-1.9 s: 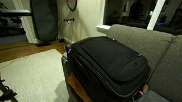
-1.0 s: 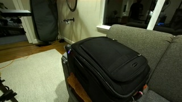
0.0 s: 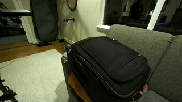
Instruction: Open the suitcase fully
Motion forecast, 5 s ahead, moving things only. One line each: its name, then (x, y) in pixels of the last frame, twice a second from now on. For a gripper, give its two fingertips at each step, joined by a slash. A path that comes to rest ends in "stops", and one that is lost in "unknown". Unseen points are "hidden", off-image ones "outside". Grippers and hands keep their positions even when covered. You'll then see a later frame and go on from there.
robot gripper: outside outside outside (23, 15)/(25, 14) (26, 22)/(28, 20) (29, 28)/(31, 26) (33, 35)/(34, 33) (35, 38)/(36, 36) (35, 39)/(37, 37) (39, 41)/(40, 39) (45, 42)/(46, 40)

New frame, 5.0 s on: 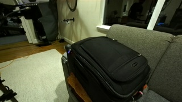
robot gripper: (45, 42)/(46, 40) (48, 45)/(48, 43) (50, 48)/(50, 45) (51, 49)/(51, 47) (52, 52)/(53, 49) (56, 51)/(56, 49) (59, 51)/(59, 48) (65, 53)/(64, 51) (68, 55)/(67, 52) (69, 55)/(68, 52) (70, 55)/(69, 53)

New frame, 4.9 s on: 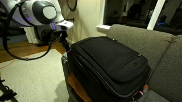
zipper pull with purple tab: (70, 51) (70, 51) (70, 51) (70, 52) (70, 52) (70, 53) (72, 55) (74, 57) (76, 60) (77, 63) (77, 65)
robot gripper: (70, 56)/(69, 52) (70, 55)/(69, 53) (70, 55)/(69, 54) (69, 55)/(69, 54) (70, 56)/(69, 55) (70, 57)/(69, 57) (71, 59)/(71, 59) (72, 62)/(72, 61) (73, 64)/(73, 63) (75, 67)/(75, 66) (74, 68)/(73, 67)

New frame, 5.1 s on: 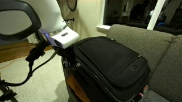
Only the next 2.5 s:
zipper pull with purple tab: (77, 65) (79, 68) (91, 69) (97, 70) (98, 71) (99, 72)
robot gripper: (73, 68)/(73, 67) (76, 71)/(75, 70) (88, 73)/(88, 72) (94, 75)/(94, 73) (95, 76)/(95, 74) (96, 78)/(96, 75)

